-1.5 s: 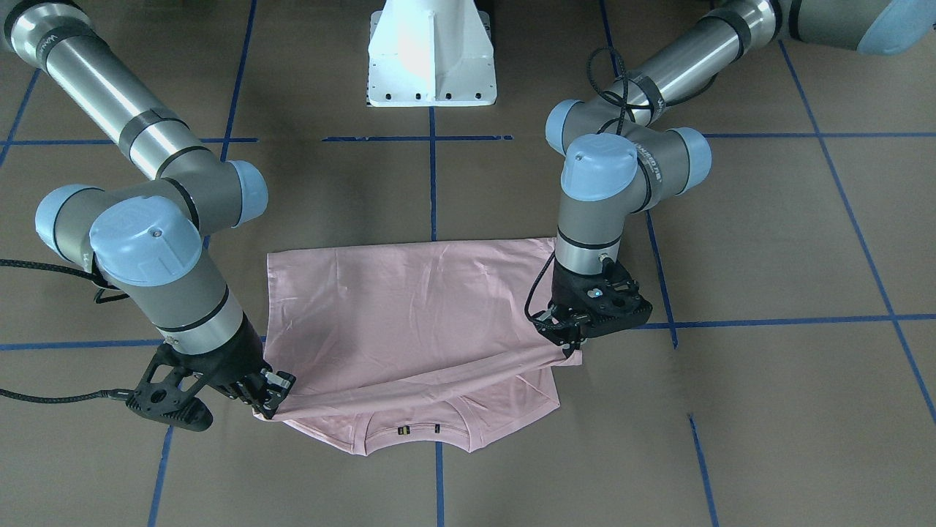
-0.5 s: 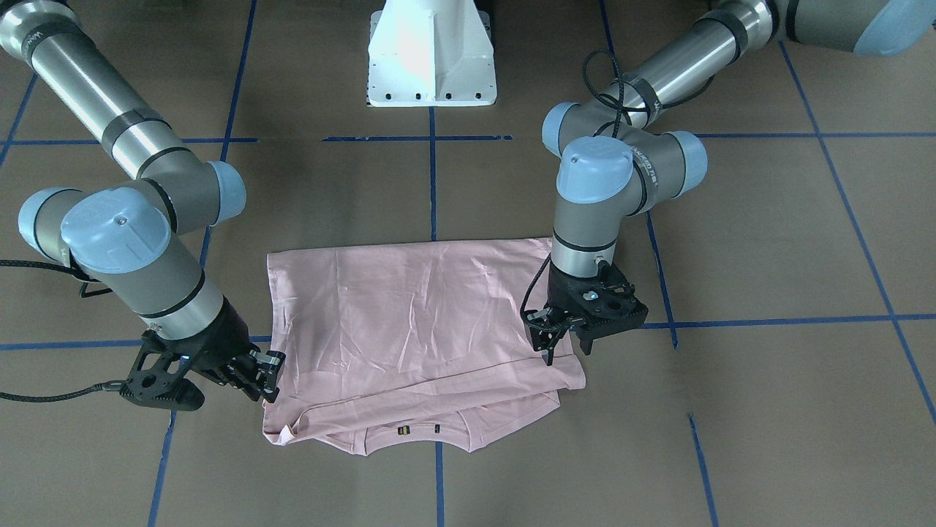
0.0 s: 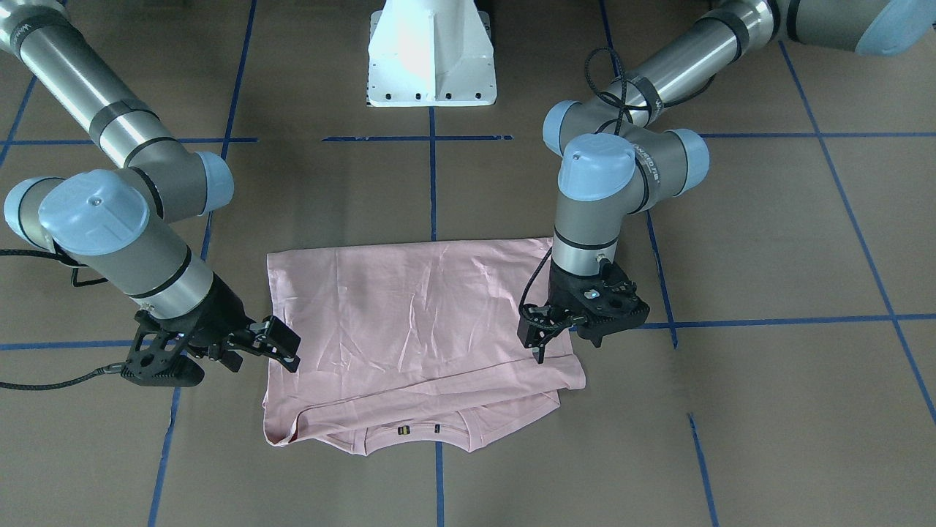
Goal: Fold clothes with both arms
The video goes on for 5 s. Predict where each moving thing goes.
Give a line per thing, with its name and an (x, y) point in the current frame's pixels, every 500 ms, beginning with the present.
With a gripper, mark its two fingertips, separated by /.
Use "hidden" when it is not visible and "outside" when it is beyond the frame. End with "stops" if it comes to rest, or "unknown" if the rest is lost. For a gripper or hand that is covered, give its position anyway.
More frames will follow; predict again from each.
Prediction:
pink T-shirt: (415, 343) (415, 343) (415, 343) (415, 343) (415, 343) (402, 330) (387, 317) (368, 286) (341, 233) (328, 206) (328, 206)
robot's left gripper: (593, 346)/(540, 360) (584, 338)/(531, 351) (580, 334)/(527, 348) (575, 331)/(522, 345) (582, 325)/(530, 338) (581, 323)/(530, 336) (579, 322)/(528, 334) (577, 320)/(525, 332) (569, 312)/(516, 322) (521, 241)/(474, 253) (494, 195)/(455, 211)
robot's right gripper: (294, 368)/(245, 368) (296, 304)/(245, 302) (317, 262)/(267, 259) (308, 259)/(258, 255) (303, 260)/(259, 257) (284, 263)/(278, 263) (266, 247)/(266, 247) (251, 168)/(251, 168) (279, 78)/(278, 78) (321, 83)/(289, 89) (332, 102)/(285, 108)

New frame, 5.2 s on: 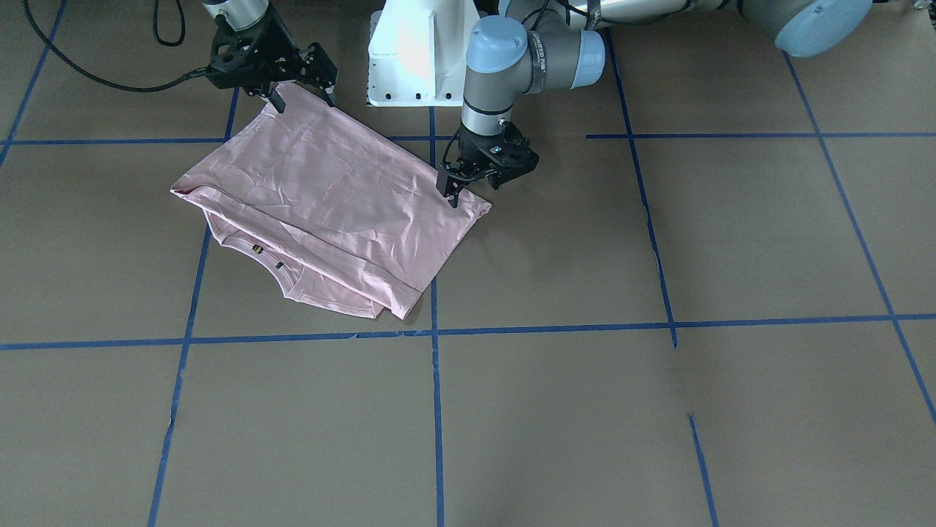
pink T-shirt: (328, 206) (328, 206) (328, 207) (328, 208) (351, 223) (380, 248) (401, 281) (423, 313) stops
robot's left gripper: (492, 190)/(453, 206) (492, 192)/(457, 208) (491, 201)/(463, 213) (479, 210)/(479, 210) (494, 231)/(493, 231) (509, 321)/(509, 321) (518, 415)/(517, 416) (527, 434)/(507, 440) (549, 378)/(501, 394) (553, 277)/(513, 297) (528, 185)/(494, 207)
robot's right gripper: (332, 104)/(286, 110) (331, 106)/(285, 112) (330, 107)/(283, 113) (328, 110)/(281, 115) (326, 111)/(279, 116) (324, 113)/(277, 118) (324, 113)/(277, 118) (323, 114)/(276, 119) (321, 118)/(274, 122) (314, 127)/(266, 130) (310, 131)/(263, 133)

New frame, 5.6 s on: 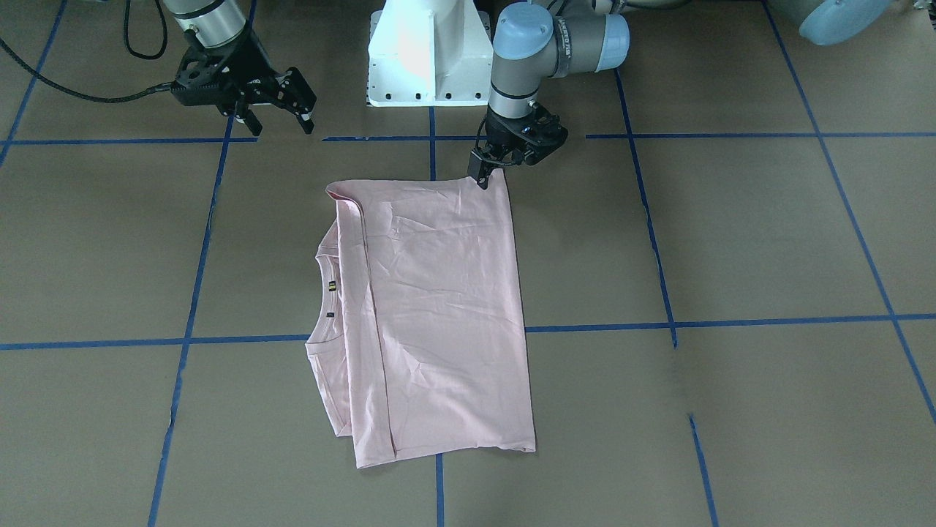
robot's left gripper: (515, 166)/(482, 188) (510, 164)/(480, 184) (504, 171)/(485, 184) (493, 177)/(492, 177) (492, 167)/(491, 167) (490, 163)/(489, 164) stops
robot's right gripper: (309, 131)/(262, 133) (310, 130)/(262, 133) (309, 131)/(261, 133) (308, 133)/(260, 134) (320, 158)/(274, 150) (351, 185)/(308, 170) (374, 196)/(331, 179) (375, 201)/(335, 181) (372, 204)/(334, 184) (369, 204)/(340, 188) (357, 198)/(356, 197)

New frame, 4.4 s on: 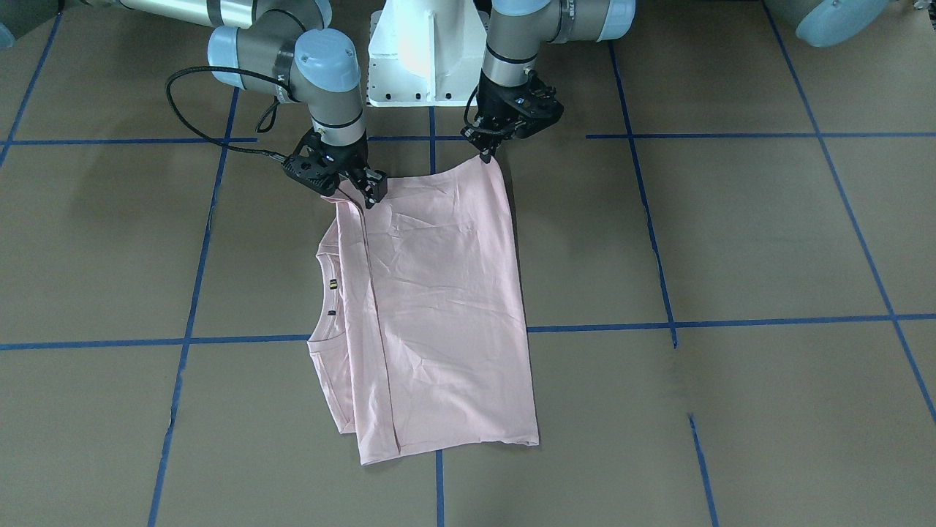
pink T-shirt: (426, 315) (426, 315) (426, 315) (426, 315) (426, 315) (426, 314) (426, 312) (426, 309) (425, 307) (424, 301) (427, 281)
robot's left gripper: (486, 162)/(485, 162) (486, 162)/(485, 162) (486, 162)/(485, 162) (486, 163)/(486, 163) (487, 163)/(486, 164) (487, 163)/(486, 164) (487, 164)/(486, 164) (487, 164)/(486, 164) (486, 163)/(485, 164) (485, 161)/(484, 162) (477, 134)/(476, 134)
robot's right gripper: (371, 205)/(335, 185) (359, 199)/(353, 196) (361, 198)/(353, 194) (373, 202)/(339, 185) (374, 203)/(335, 182) (373, 203)/(335, 182) (369, 202)/(341, 187) (364, 200)/(347, 191) (360, 195)/(359, 194) (369, 187)/(368, 186) (371, 172)/(369, 171)

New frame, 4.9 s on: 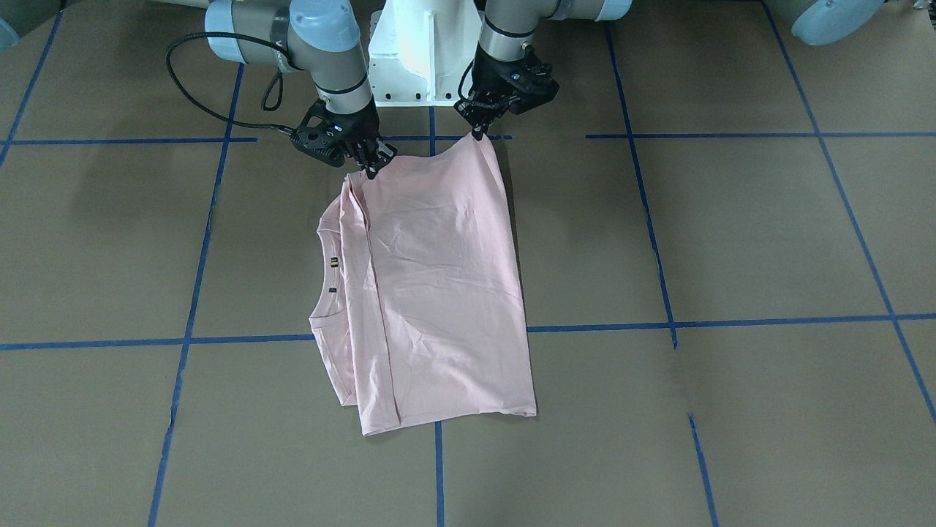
pink T-shirt: (426, 287) (434, 241) (439, 235) (441, 252) (444, 270) (445, 279) stops
robot's left gripper: (478, 140)/(477, 141) (472, 82)/(471, 83) (479, 97)/(478, 98) (486, 137)/(485, 137) (492, 183)/(491, 183) (535, 291)/(528, 296) (581, 313)/(543, 336) (623, 328)/(581, 351) (816, 357)/(758, 373) outside/(924, 307) outside
robot's right gripper: (372, 176)/(370, 175) (367, 140)/(365, 139) (373, 142)/(372, 141) (389, 180)/(387, 179) (389, 221)/(387, 220) (415, 326)/(408, 322) (410, 386)/(365, 361) (365, 416)/(311, 392) (143, 428)/(68, 420) outside outside

